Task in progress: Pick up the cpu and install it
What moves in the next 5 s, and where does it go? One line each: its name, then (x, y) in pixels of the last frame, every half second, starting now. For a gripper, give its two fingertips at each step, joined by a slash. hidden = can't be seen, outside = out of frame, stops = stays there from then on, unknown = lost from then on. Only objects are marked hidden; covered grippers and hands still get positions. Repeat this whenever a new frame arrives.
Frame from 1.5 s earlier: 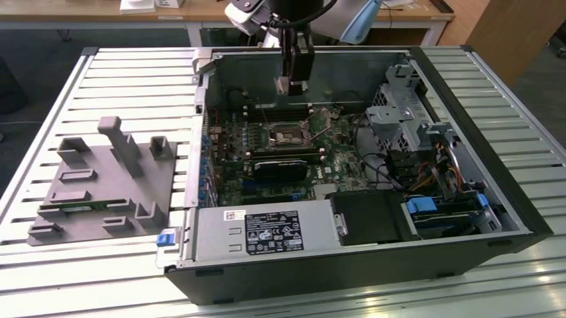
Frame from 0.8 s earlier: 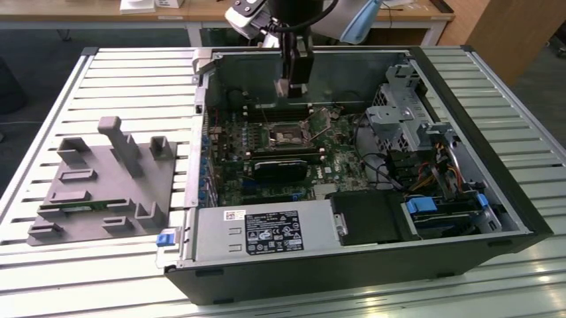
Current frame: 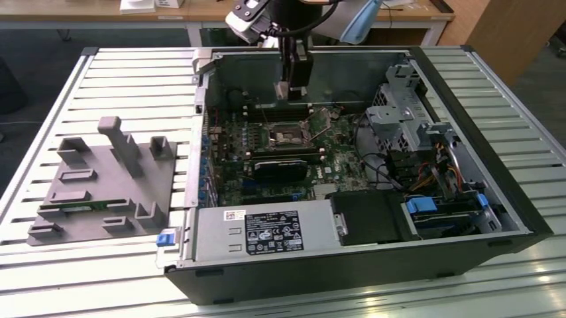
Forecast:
silver CPU chip: (288, 91) (288, 92) (288, 93) (288, 94) (288, 95) (288, 96) (288, 97) (288, 99) stops

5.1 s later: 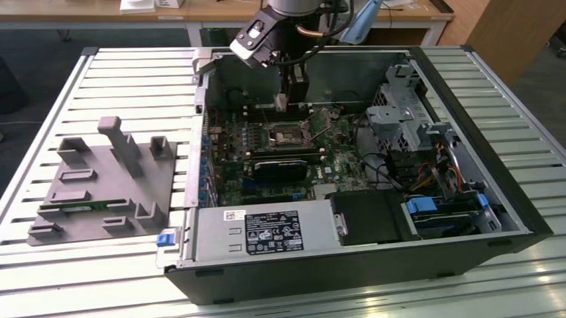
silver CPU chip: (288, 103) (288, 105) (288, 107) (288, 109) (288, 111) (288, 113) (288, 115) (288, 118) (288, 120) (288, 123) (288, 126)
gripper: (291, 125)/(287, 108) (291, 127)/(287, 111) (291, 131)/(287, 114) (291, 134)/(287, 118) (291, 135)/(287, 118) (291, 136)/(287, 120) (291, 138)/(288, 122) (291, 141)/(287, 125) (291, 144)/(288, 128) (291, 146)/(288, 130) (291, 149)/(287, 133)

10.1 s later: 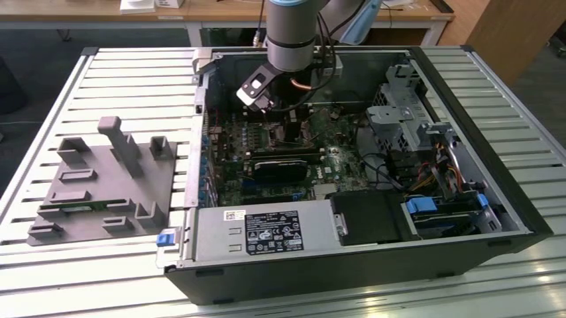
gripper: (290, 154)/(286, 137) (290, 154)/(287, 137) (290, 153)/(287, 138) (290, 153)/(287, 138) (290, 153)/(287, 138) (291, 154)/(287, 136) (291, 152)/(287, 134) (290, 148)/(288, 136) (290, 143)/(289, 138) (289, 139)/(289, 139) (289, 138)/(289, 138)

